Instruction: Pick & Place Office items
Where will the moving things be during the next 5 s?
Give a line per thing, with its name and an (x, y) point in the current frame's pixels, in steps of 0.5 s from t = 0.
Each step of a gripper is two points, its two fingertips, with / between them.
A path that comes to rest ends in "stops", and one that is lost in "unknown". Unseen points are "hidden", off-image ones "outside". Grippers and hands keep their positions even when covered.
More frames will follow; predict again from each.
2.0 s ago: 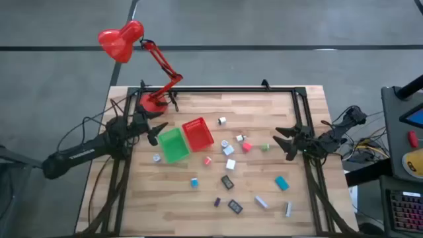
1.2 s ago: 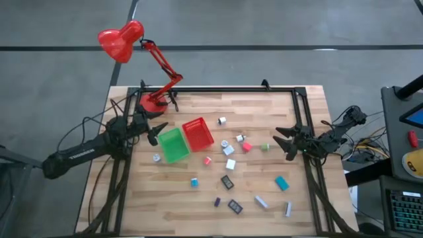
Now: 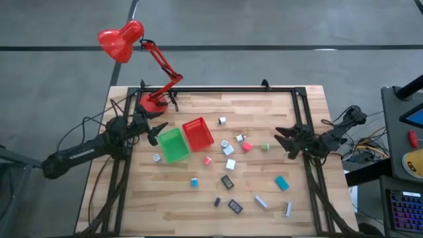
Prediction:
robot's right gripper: (275, 137)/(276, 129) (281, 131)/(284, 119) (278, 132)/(282, 120) (277, 142)/(282, 130) (278, 155)/(280, 142) (273, 158)/(275, 145) (257, 169)/(260, 156) (258, 176)/(261, 164) (267, 164)/(270, 152) (265, 157)/(265, 145) (264, 153)/(265, 142)

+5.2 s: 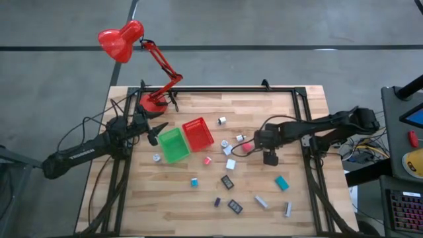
robot's right gripper: (264, 154)/(264, 143) (263, 155)/(263, 145) (264, 153)/(264, 147) (263, 152)/(263, 147) (254, 147)/(254, 141) (231, 140)/(231, 133) (213, 138)/(212, 132) (205, 138)/(202, 132) (204, 139)/(202, 134) stops

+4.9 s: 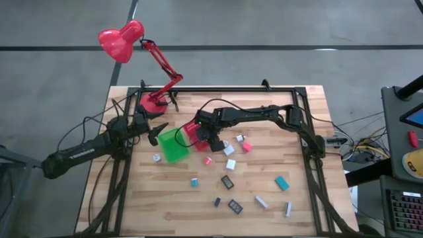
robot's right gripper: (206, 141)/(204, 136) (206, 142)/(203, 135) (205, 141)/(202, 134) (208, 133)/(206, 125) (216, 124)/(214, 117) (219, 124)/(217, 117) (221, 123)/(219, 116) (221, 123)/(219, 117) (221, 123)/(220, 119) (219, 120)/(218, 115) (214, 127)/(213, 122)

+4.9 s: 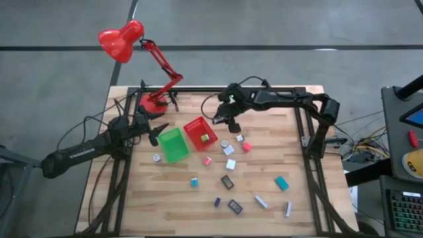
white cube with black knob: (216, 120) (208, 131) (206, 133) (202, 132) stops
robot's right gripper: (216, 124)/(214, 119) (208, 135)/(206, 129) (206, 136)/(204, 131) (202, 137)/(200, 132) (200, 136)/(198, 131) (200, 137)/(197, 131) (200, 137)/(197, 131) (197, 134)/(194, 127) (205, 134)/(203, 127) (219, 137)/(218, 130) (225, 143)/(227, 136)

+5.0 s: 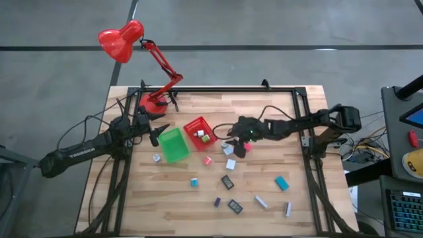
pale grey-green cube: (224, 143) (224, 143) (224, 143) (224, 143) (224, 142) (224, 142) (222, 135) (214, 132) (206, 135) (203, 137) (203, 138)
robot's right gripper: (225, 143)/(227, 136) (226, 145)/(228, 139) (224, 146)/(227, 140) (224, 147)/(227, 141) (223, 146)/(225, 140) (222, 145)/(224, 140) (220, 138)/(222, 132) (212, 135)/(213, 130) (206, 138)/(206, 133) (204, 140)/(204, 134) (206, 142)/(205, 134)

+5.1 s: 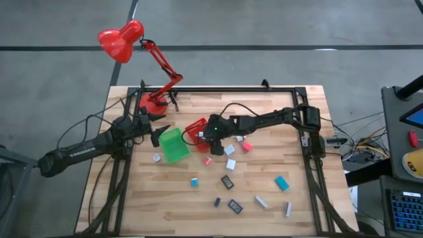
pink cube: (247, 147) (247, 147) (247, 147) (247, 147) (247, 147) (247, 145) (246, 146) (246, 147) (244, 146) (238, 137) (222, 131)
robot's right gripper: (205, 142)/(205, 134) (203, 140)/(203, 132) (201, 139)/(201, 130) (206, 141)/(208, 132) (229, 142)/(232, 134) (243, 147)/(247, 140) (245, 150)/(249, 143) (244, 151)/(247, 146) (243, 151)/(246, 145) (237, 141)/(240, 135) (220, 133)/(222, 127)

